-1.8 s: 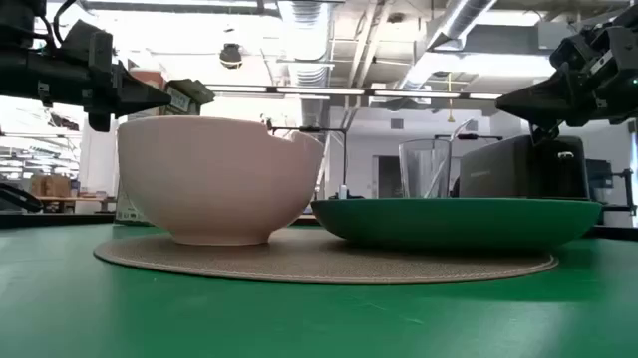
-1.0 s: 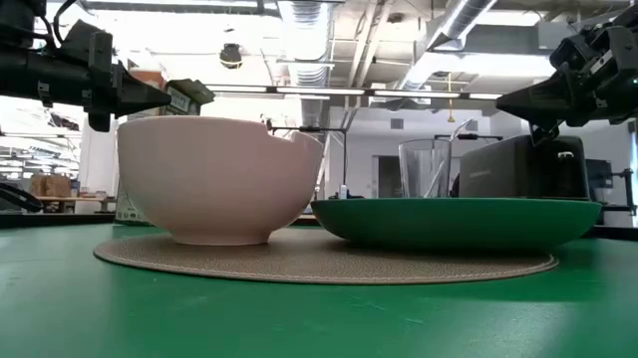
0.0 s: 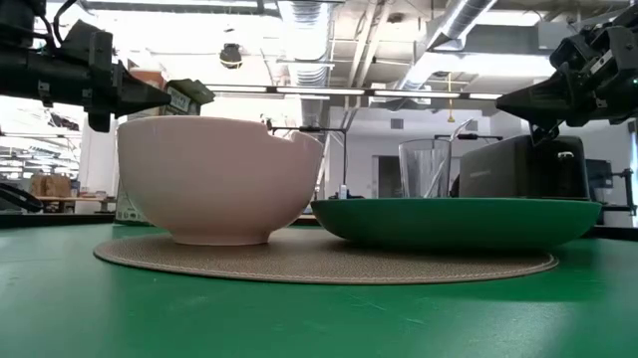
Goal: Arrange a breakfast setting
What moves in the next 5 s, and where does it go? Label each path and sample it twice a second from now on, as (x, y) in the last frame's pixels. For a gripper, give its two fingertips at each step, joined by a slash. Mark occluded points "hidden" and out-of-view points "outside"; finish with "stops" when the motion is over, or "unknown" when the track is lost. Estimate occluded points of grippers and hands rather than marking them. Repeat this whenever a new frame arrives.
panda cereal box: (161, 152) (161, 152) (161, 152) (161, 152) (161, 152) (161, 152) (161, 152) (162, 152) (165, 152) (176, 136) (203, 87)
robot's left gripper: (171, 100)/(171, 100) (172, 95)/(172, 95) (165, 53)/(166, 36) (173, 34)/(181, 16) (173, 20)/(186, 10) (166, 64)/(176, 67) (164, 82)/(171, 87) (162, 111)/(165, 114) (164, 121)/(164, 122) (167, 106)/(167, 106) (189, 57)/(189, 57)
robot's right gripper: (497, 108)/(496, 110) (497, 108)/(496, 110) (497, 107)/(496, 109) (496, 93)/(494, 95) (495, 96)/(494, 98) (496, 105)/(494, 107) (496, 107)/(494, 108) (496, 107)/(495, 108) (496, 107)/(495, 109) (495, 103)/(494, 105) (494, 99)/(493, 102)

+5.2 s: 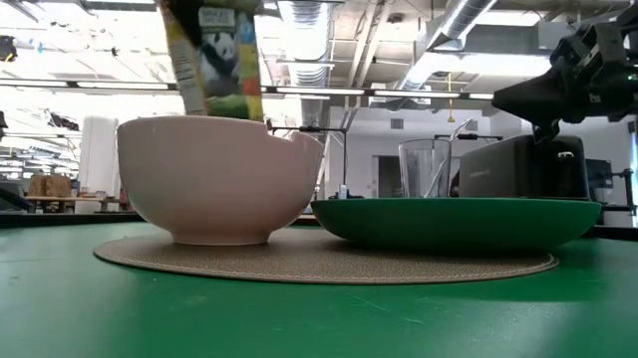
panda cereal box: (217, 62) (267, 41) (317, 21) (367, 0) (391, 0) stops
robot's left gripper: (202, 43)/(202, 43) (243, 17)/(243, 17) outside outside outside outside outside outside outside outside outside
robot's right gripper: (494, 95)/(491, 102) (500, 57)/(488, 84) (500, 48)/(489, 77) (496, 40)/(483, 72) (492, 36)/(479, 67) (499, 3)/(476, 42) outside/(464, 35) (481, 1)/(462, 39) outside/(451, 9) outside outside

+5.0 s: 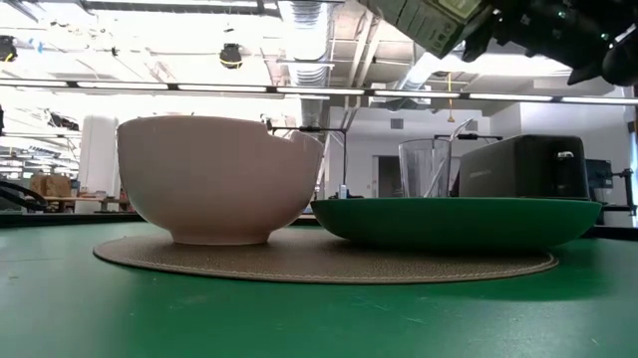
panda cereal box: (395, 0) (399, 0) (411, 0) (403, 12) (395, 24) (389, 36) (375, 39) (369, 35) (366, 43) (360, 47) (355, 48)
robot's left gripper: outside outside outside outside outside (205, 12)/outside stops
robot's right gripper: outside outside/(455, 1) outside/(470, 21) (494, 18)/(469, 45) (484, 49)/(460, 75) (474, 37)/(452, 63) (455, 40)/(437, 65) (455, 30)/(437, 54) (454, 35)/(436, 58) (450, 25)/(433, 48) (436, 39)/(420, 60)

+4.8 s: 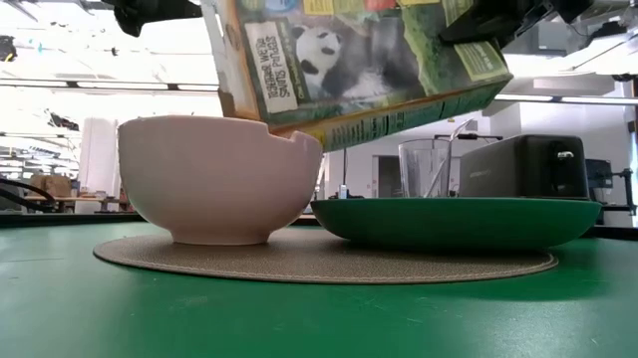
robot's right gripper: (438, 39)/(422, 60) (438, 36)/(423, 55) (437, 35)/(423, 54) (437, 32)/(423, 51) (438, 28)/(424, 46) (438, 29)/(424, 47) (437, 31)/(423, 49) (439, 29)/(424, 47) (440, 30)/(425, 48) (440, 27)/(425, 45) (445, 24)/(430, 43)

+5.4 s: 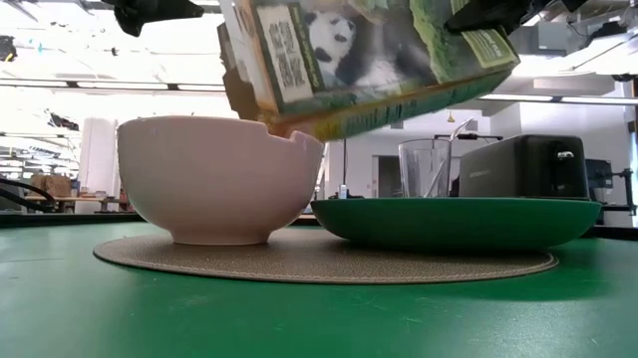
panda cereal box: (363, 36) (361, 35) (358, 40) (359, 41) (363, 38) (367, 34) (375, 23) (383, 11) (391, 0) (365, 6) (349, 6)
robot's left gripper: (204, 13)/outside (204, 13)/outside (204, 14)/outside (205, 17)/(207, 1) (208, 21)/(210, 6) (208, 20)/(211, 5) (208, 21)/(211, 6) (208, 21)/(211, 5) (211, 18)/(214, 3) (215, 28)/outside (227, 32)/(240, 1)
robot's right gripper: (445, 28)/(430, 46) (445, 26)/(430, 44) (442, 25)/(426, 45) (442, 25)/(426, 44) (447, 29)/(432, 48) (451, 37)/(435, 57) (460, 33)/(443, 54) outside/(441, 18) outside outside/(410, 11) (379, 9)/(369, 27)

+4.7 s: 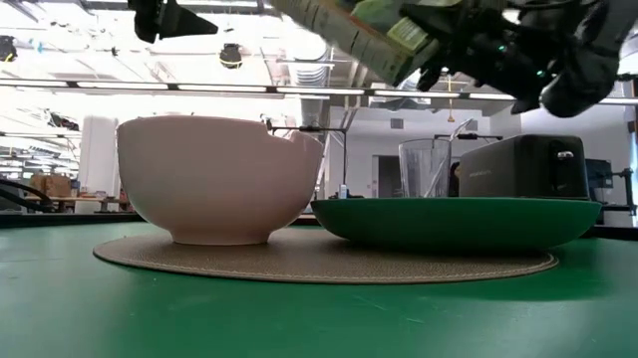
panda cereal box: (355, 8) (345, 5) (335, 3) (325, 0) (321, 0) (291, 2) (261, 3) (223, 29) (179, 72) (176, 99) (173, 127)
robot's left gripper: (219, 30)/outside (235, 28)/outside outside outside outside outside outside outside (164, 66)/(172, 67) (161, 104)/(169, 106) (157, 139)/(165, 141)
robot's right gripper: (404, 6)/(393, 24) (373, 2)/(363, 20) outside/(363, 8) outside/(361, 8) outside/(356, 8) outside/(360, 21) outside/(382, 20) outside/(404, 10) outside outside/(431, 8) outside/(432, 9)

